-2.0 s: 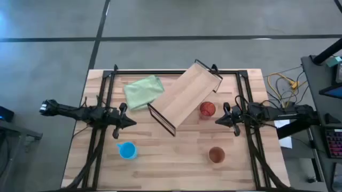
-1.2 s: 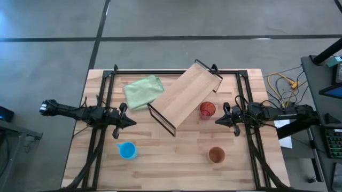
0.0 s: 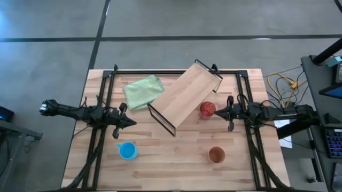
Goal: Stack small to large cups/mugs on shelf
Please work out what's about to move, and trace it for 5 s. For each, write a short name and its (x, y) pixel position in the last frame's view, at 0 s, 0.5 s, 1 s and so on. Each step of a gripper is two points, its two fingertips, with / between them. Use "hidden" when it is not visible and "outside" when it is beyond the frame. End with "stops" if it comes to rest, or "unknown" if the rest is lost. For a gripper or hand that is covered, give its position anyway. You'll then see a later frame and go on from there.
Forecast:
robot's left gripper: (137, 125)/(137, 125) (137, 125)/(137, 125) (137, 121)/(137, 121) (133, 115)/(133, 115) (135, 102)/(135, 102) (135, 97)/(135, 97) (138, 105)/(138, 105) (136, 108)/(136, 108) (132, 108)/(132, 108) (152, 118)/(152, 118) (173, 133)/(173, 133)
robot's right gripper: (213, 113)/(213, 113) (213, 113)/(213, 113) (218, 118)/(218, 118) (228, 108)/(228, 108) (224, 90)/(224, 90) (228, 120)/(228, 120) (220, 135)/(220, 135) (223, 143)/(223, 143) (223, 145)/(223, 145) (216, 140)/(216, 140) (213, 138)/(213, 138)

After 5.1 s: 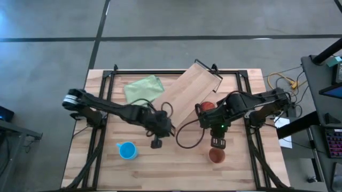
robot's right gripper: (213, 137)/(213, 137) (211, 137)/(211, 137) (206, 138)/(206, 138) (201, 140)/(201, 140) (201, 139)/(201, 138) (204, 142)/(203, 138) (203, 142)/(203, 138) (203, 143)/(203, 138) (219, 147)/(220, 143) (220, 149)/(221, 145) (216, 149)/(217, 145)

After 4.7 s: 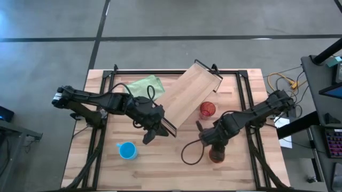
brown cup: (216, 155) (216, 155) (216, 155) (216, 155) (216, 146) (213, 128) (213, 105) (213, 81) (208, 79) stops
robot's left gripper: (168, 135)/(168, 135) (173, 131)/(173, 131) (174, 131)/(174, 131) (175, 130)/(175, 130) (175, 130)/(175, 130) (175, 130)/(175, 130) (176, 130)/(176, 130) (179, 104)/(179, 104) (180, 82)/(180, 82) (195, 86)/(195, 86) (196, 81)/(196, 81)
robot's right gripper: (216, 150)/(217, 147) (219, 149)/(219, 145) (217, 150)/(218, 147) (216, 149)/(217, 146) (218, 147)/(218, 146) (219, 136)/(219, 136) (219, 94)/(219, 94) (221, 77)/(221, 77) (212, 74)/(212, 74) stops

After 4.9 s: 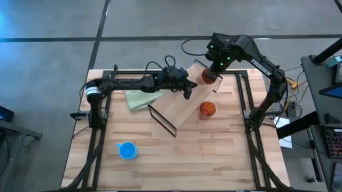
robot's left gripper: (197, 84)/(197, 84) (193, 75)/(193, 75) (194, 72)/(194, 72) (196, 77)/(196, 77) (198, 78)/(198, 78) (198, 78)/(198, 78) (198, 77)/(198, 77) stops

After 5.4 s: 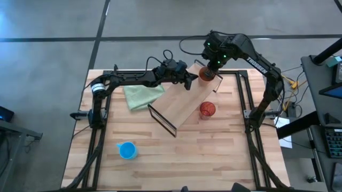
robot's left gripper: (198, 76)/(198, 76) (195, 76)/(195, 76) (195, 76)/(195, 76) (195, 76)/(195, 76) (195, 74)/(195, 74) (195, 73)/(195, 73) (186, 75)/(186, 75) (165, 92)/(165, 92) (151, 118)/(151, 118) (149, 122)/(149, 122) (149, 121)/(149, 121)
robot's right gripper: (209, 69)/(209, 69) (208, 70)/(209, 69) (208, 70)/(209, 69) (207, 69)/(208, 68) (209, 68)/(210, 67) (213, 65)/(213, 63) (223, 58)/(224, 57) (229, 82)/(230, 81) (229, 105)/(230, 103) (227, 115)/(228, 114) (223, 112)/(224, 111)

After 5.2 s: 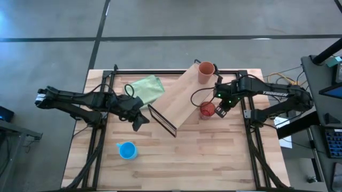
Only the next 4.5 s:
translucent red cup: (207, 110) (207, 110) (207, 110) (207, 110) (207, 111) (206, 111) (199, 101) (194, 95) (192, 94) (191, 95)
robot's right gripper: (222, 108)/(223, 107) (216, 108)/(217, 107) (216, 107)/(217, 106) (215, 107)/(216, 106) (213, 108)/(214, 107) (211, 110)/(212, 110) (205, 93)/(205, 93) (199, 88)/(199, 88) stops

